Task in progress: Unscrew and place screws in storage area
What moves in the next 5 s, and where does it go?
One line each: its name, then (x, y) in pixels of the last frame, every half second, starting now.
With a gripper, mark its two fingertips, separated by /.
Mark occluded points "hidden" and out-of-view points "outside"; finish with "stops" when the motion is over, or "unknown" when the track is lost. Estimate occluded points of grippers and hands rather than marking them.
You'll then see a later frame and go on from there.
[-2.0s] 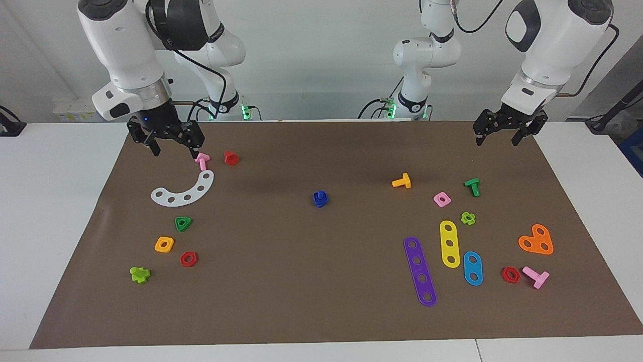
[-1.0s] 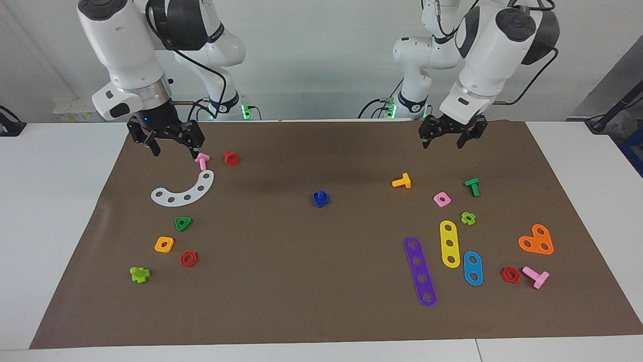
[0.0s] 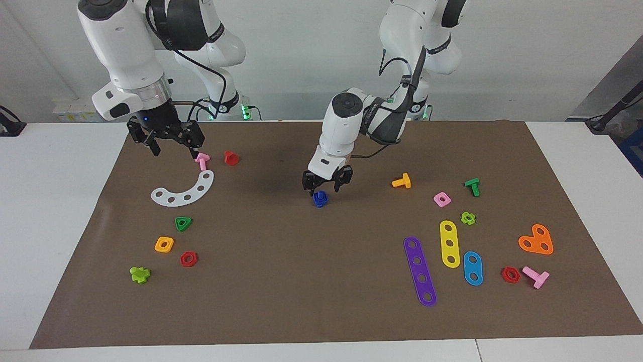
blue square nut: (320, 197) (320, 197) (320, 197) (320, 197) (321, 198) (332, 202) (373, 217) (414, 225) (419, 218) stops
robot's left gripper: (311, 194)/(335, 190) (312, 202)/(332, 198) (307, 197)/(326, 194) (311, 197)/(324, 196) (312, 199)/(325, 197) (322, 199)/(335, 197) (365, 216)/(379, 215) (410, 220)/(423, 223) (411, 213)/(427, 216) (415, 213)/(442, 217) (467, 196)/(496, 198)
robot's right gripper: (159, 153)/(194, 156) (158, 153)/(194, 156) (158, 153)/(194, 156) (158, 153)/(194, 156) (158, 153)/(194, 156) (158, 153)/(194, 156) (174, 156)/(210, 158) (255, 175)/(287, 175) (298, 196)/(327, 195) (306, 203)/(333, 202) (307, 207)/(329, 206)

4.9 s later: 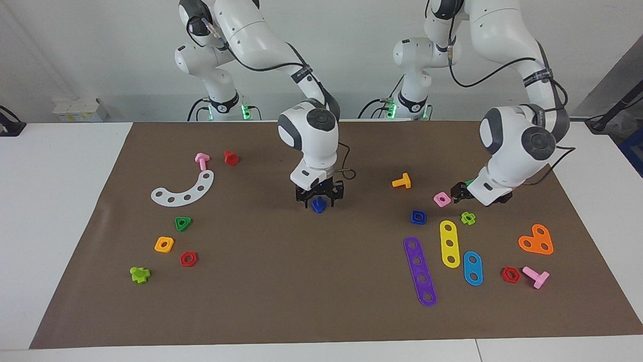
blue triangle-head screw: (318, 205) (318, 205) (318, 205) (318, 205) (318, 205) (298, 205) (249, 211) (219, 220) (211, 226) (211, 229) (212, 231)
robot's left gripper: (457, 201)/(486, 203) (488, 172)/(520, 172) (504, 141)/(538, 141) (502, 144)/(536, 143) (501, 146)/(535, 144) (501, 146)/(535, 145) (502, 146)/(536, 145) (509, 143)/(543, 141) (512, 141)/(548, 139) stops
robot's right gripper: (307, 207)/(331, 206) (308, 207)/(327, 206) (312, 204)/(328, 203) (314, 204)/(326, 204) (316, 204)/(324, 204) (303, 204)/(309, 205) (244, 209)/(250, 209) (210, 217)/(216, 218) (205, 224)/(210, 225) (199, 224)/(216, 226) (175, 203)/(206, 208)

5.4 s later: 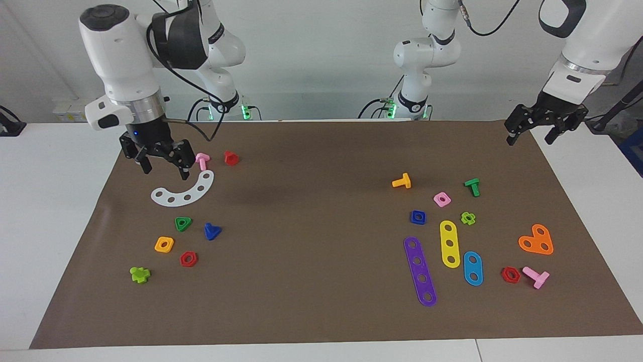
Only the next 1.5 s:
robot's right gripper: (149, 172)/(184, 177) (133, 141)/(171, 146) (144, 136)/(181, 140) (148, 134)/(185, 137)

